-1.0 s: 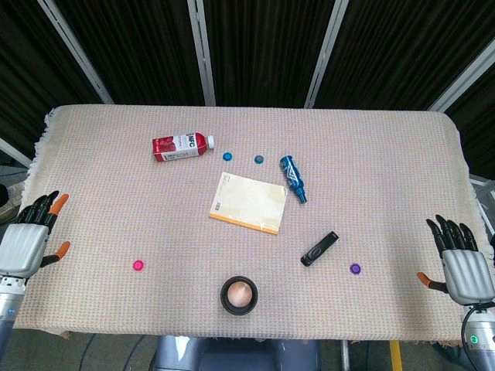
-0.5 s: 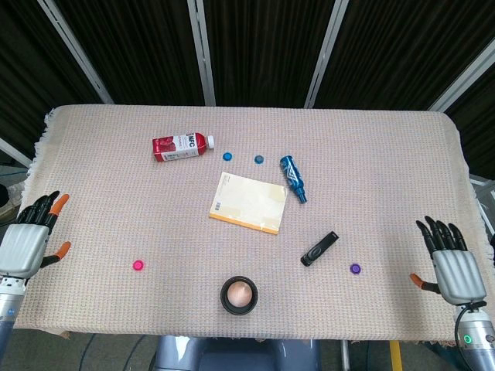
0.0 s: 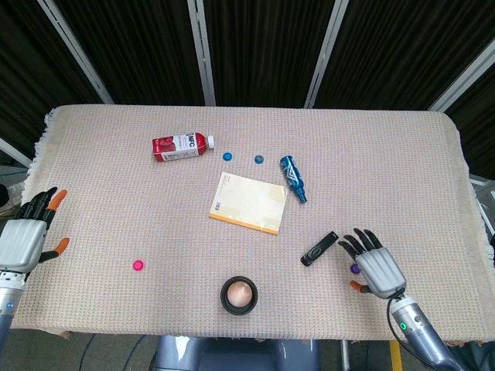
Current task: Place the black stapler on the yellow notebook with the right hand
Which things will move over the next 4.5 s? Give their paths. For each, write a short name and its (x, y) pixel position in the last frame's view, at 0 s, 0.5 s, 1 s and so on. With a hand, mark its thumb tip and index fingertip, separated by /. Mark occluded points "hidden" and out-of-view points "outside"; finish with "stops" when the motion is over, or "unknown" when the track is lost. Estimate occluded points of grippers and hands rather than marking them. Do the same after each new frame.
black stapler: (319, 249) (319, 249) (319, 251) (314, 251) (294, 243) (272, 226) (259, 210) (254, 210) stops
right robot hand: (351, 283)/(339, 242) (332, 273)/(317, 240) (326, 268)/(316, 245) (319, 261)/(315, 245) (299, 252)/(295, 235) (277, 234)/(273, 218) (263, 217)/(260, 201) (260, 216)/(255, 197) (268, 215)/(251, 176) (349, 219)/(346, 169)

